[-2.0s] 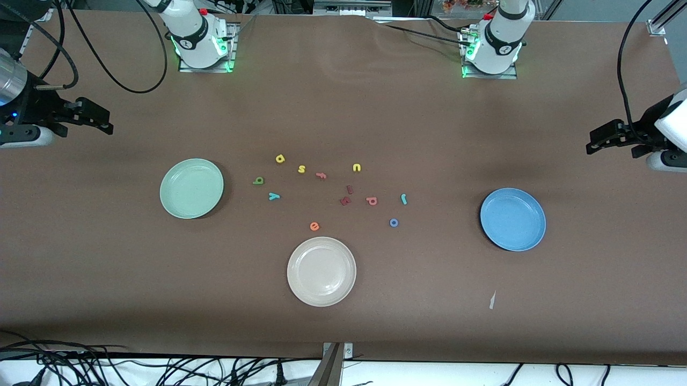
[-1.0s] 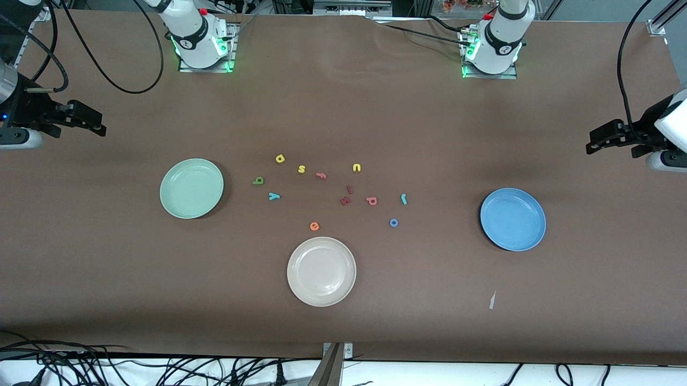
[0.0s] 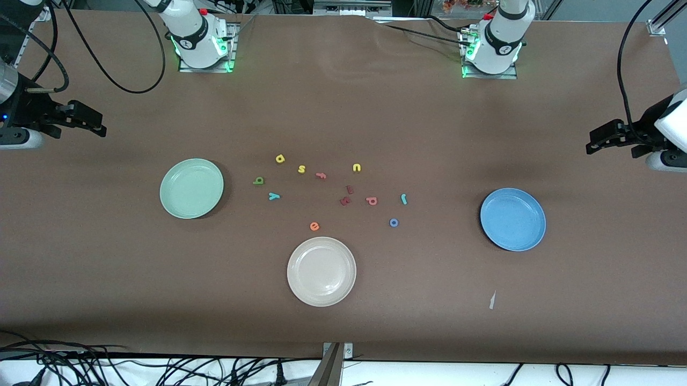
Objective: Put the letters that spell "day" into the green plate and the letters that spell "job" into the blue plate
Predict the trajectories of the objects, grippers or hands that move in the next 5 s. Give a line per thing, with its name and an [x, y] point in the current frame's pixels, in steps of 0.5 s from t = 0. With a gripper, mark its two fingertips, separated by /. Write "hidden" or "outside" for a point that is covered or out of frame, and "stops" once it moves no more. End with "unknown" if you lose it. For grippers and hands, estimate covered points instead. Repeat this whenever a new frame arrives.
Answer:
robot's left gripper: [588, 150]/[631, 153] [588, 150]/[631, 153] [587, 150]/[629, 153] [580, 153]/[620, 157] [519, 174]/[554, 180] [430, 199]/[462, 198] [399, 206]/[427, 201] [389, 202]/[414, 196] [391, 197]/[407, 194] [398, 197]/[402, 196] [400, 197]/[404, 196]
robot's right gripper: [62, 135]/[104, 133] [63, 135]/[104, 133] [63, 135]/[105, 133] [96, 145]/[135, 142] [156, 181]/[190, 181] [218, 182]/[246, 189] [256, 183]/[276, 199] [264, 184]/[277, 197] [267, 188]/[278, 202] [269, 194]/[275, 201] [269, 196]/[274, 201]

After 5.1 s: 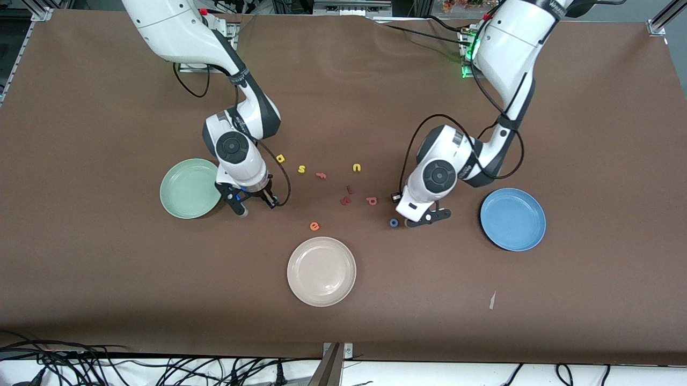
green letter d: hidden hidden hidden [259, 181] hidden hidden hidden hidden hidden hidden [177, 198]
robot's left gripper: [405, 197]/[409, 196] [457, 200]/[462, 200] [500, 206]/[505, 207] [502, 210]/[518, 214] [451, 216]/[482, 219] [401, 224]/[430, 222] [381, 225]/[405, 220] [382, 224]/[400, 220] [386, 224]/[399, 221] [388, 224]/[396, 222] [414, 229]/[422, 227]
robot's right gripper: [266, 197]/[271, 202] [221, 196]/[227, 201] [187, 184]/[194, 188] [184, 175]/[208, 188] [228, 172]/[252, 186] [245, 171]/[267, 186] [250, 175]/[264, 186] [254, 179]/[261, 184] [226, 183]/[234, 187] [188, 190]/[196, 193] [175, 188]/[195, 196]

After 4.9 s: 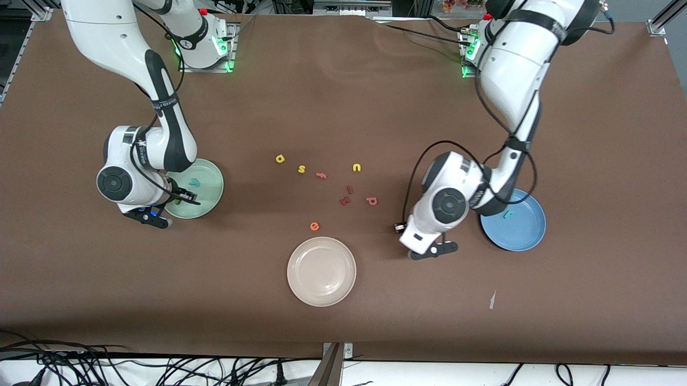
yellow letter a: [280, 159] [280, 159] [280, 159] hidden hidden hidden hidden hidden hidden [210, 195] [210, 195]
robot's left gripper: [408, 228]/[416, 227] [480, 228]/[489, 228] [504, 225]/[514, 227] [481, 224]/[509, 227] [415, 214]/[444, 211] [369, 205]/[396, 199] [360, 200]/[384, 195] [360, 200]/[380, 196] [365, 201]/[376, 199] [367, 203]/[378, 201] [404, 209]/[415, 207]
robot's right gripper: [173, 189]/[192, 196] [213, 172]/[238, 187] [255, 156]/[275, 174] [267, 147]/[283, 164] [273, 150]/[285, 163] [277, 155]/[282, 160] [258, 154]/[264, 159] [217, 168]/[224, 172] [204, 181]/[216, 188] [177, 183]/[207, 192] [115, 180]/[152, 180]

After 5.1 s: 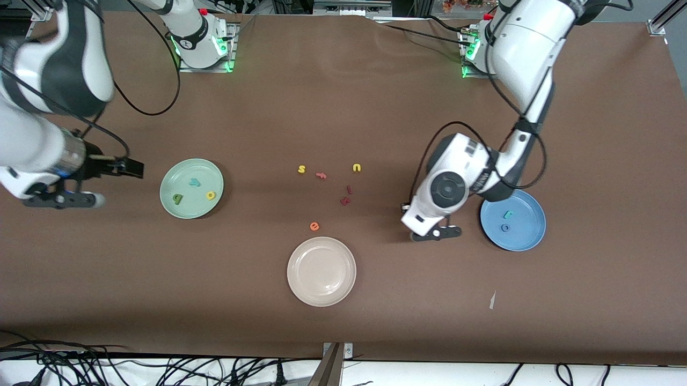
robot's left gripper: [417, 209]/[428, 208] [477, 220]/[488, 222] [502, 218]/[514, 222] [509, 219]/[536, 228] [536, 203]/[572, 211] [566, 187]/[607, 193] [590, 172]/[629, 176] [588, 156]/[630, 161] [592, 142]/[636, 147] stops
robot's right gripper: [100, 173]/[139, 173] [79, 164]/[123, 163] [72, 163]/[115, 162] [52, 131]/[95, 131] [58, 135]/[100, 135] stops

